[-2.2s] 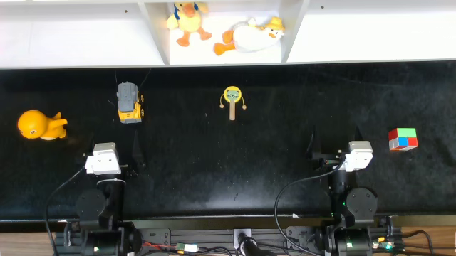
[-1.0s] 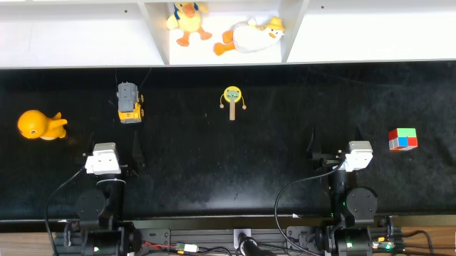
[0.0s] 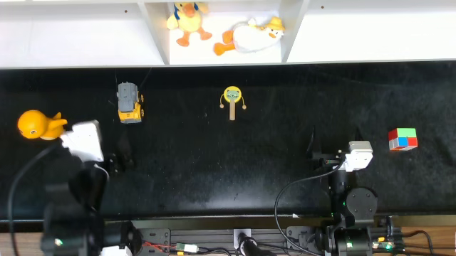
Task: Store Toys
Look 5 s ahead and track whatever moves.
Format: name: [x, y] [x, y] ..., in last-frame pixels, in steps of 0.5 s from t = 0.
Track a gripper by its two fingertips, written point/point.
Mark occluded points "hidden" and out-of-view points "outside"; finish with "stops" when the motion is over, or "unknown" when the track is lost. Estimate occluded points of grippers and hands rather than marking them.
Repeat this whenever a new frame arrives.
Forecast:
orange dinosaur toy: [41, 125] [41, 125] [41, 125] [41, 125] [41, 125] [41, 125] [41, 125] [41, 125] [42, 124] [40, 99] [37, 68]
robot's left gripper: [86, 136]/[126, 131] [64, 135]/[101, 125] [38, 155]/[77, 149] [14, 149]/[56, 145] [8, 140]/[47, 136] [8, 137]/[45, 133] [6, 134]/[42, 130] [10, 128]/[47, 126] [30, 124]/[34, 123] [19, 110]/[23, 110] [23, 71]/[27, 71]

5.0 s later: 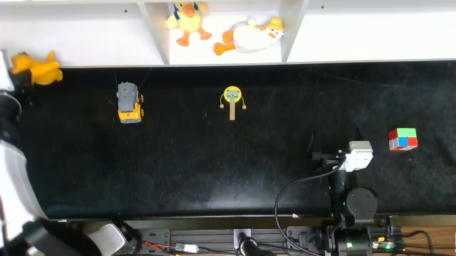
orange dinosaur toy: [37, 68] [43, 55] [45, 49] [45, 47] [45, 46] [45, 46] [45, 45] [45, 44] [44, 44] [41, 47] [41, 47]
robot's left gripper: [23, 71]/[27, 71] [28, 52]/[32, 52] [30, 51]/[34, 50] [35, 46]/[38, 46] [35, 45]/[39, 45] [37, 44]/[41, 44] [38, 44]/[41, 44] [23, 45]/[60, 38] [26, 44]/[63, 38] [21, 51]/[60, 45] [15, 53]/[56, 46]

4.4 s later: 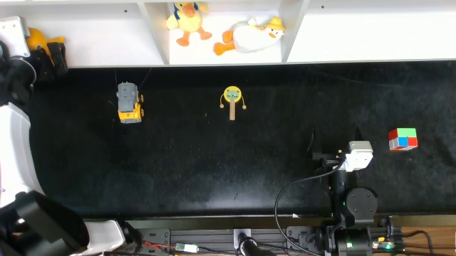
robot's left gripper: [23, 51]/[62, 45] [20, 52]/[60, 46] [12, 69]/[57, 62] [92, 118]/[126, 115] [113, 108]/[146, 106] [121, 110]/[141, 109] [123, 110]/[137, 109] [118, 110]/[140, 108] [127, 110]/[157, 101] [117, 119]/[145, 102] [117, 111]/[145, 93]

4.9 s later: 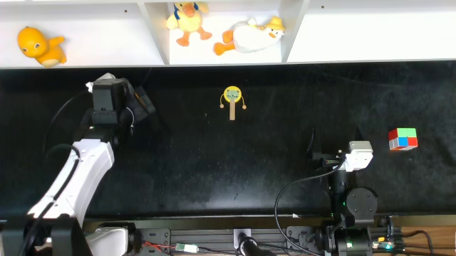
yellow and grey toy truck: [130, 99] [128, 98] [127, 98] [125, 99] [120, 103] [121, 90] [124, 64] [126, 43] stops
robot's left gripper: [117, 112]/[145, 94] [116, 111]/[143, 93] [118, 104]/[137, 92] [119, 106]/[132, 99] [109, 109]/[124, 105] [111, 94]/[126, 92] [112, 56]/[127, 54] [117, 46]/[132, 44] [108, 42]/[143, 40] [105, 55]/[142, 54] [98, 112]/[138, 110]

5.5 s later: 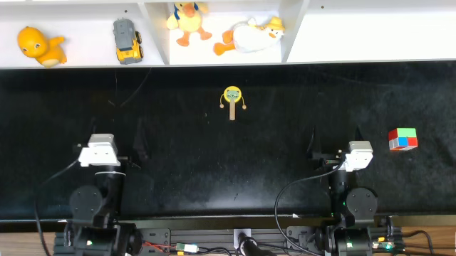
robot's left gripper: [98, 118]/[139, 119] [105, 132]/[144, 131] stops
robot's right gripper: [317, 127]/[357, 127] [317, 127]/[357, 127] [317, 127]/[357, 127] [317, 127]/[357, 127] [312, 128]/[351, 127] [278, 134]/[316, 135] [239, 128]/[276, 126] [228, 120]/[263, 121] [229, 117]/[263, 120] [222, 119]/[254, 118] [219, 121]/[251, 117]

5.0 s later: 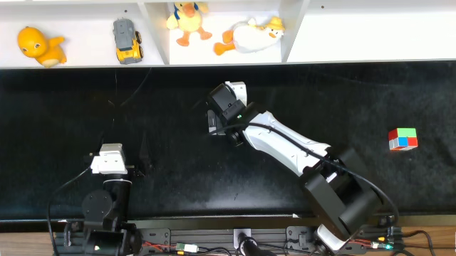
yellow rattle drum: hidden hidden hidden hidden hidden hidden [328, 75] [340, 58] [334, 45] [328, 40] [323, 35]
robot's right gripper: [219, 121]/[251, 117] [219, 122]/[249, 116] [232, 119]/[238, 118] [240, 127]/[246, 126] [295, 133]/[300, 134] [306, 112]/[311, 112] [327, 93]/[331, 91] [335, 72]/[339, 71] [335, 58]/[340, 57] [332, 40]/[336, 39] [322, 39]/[327, 38]

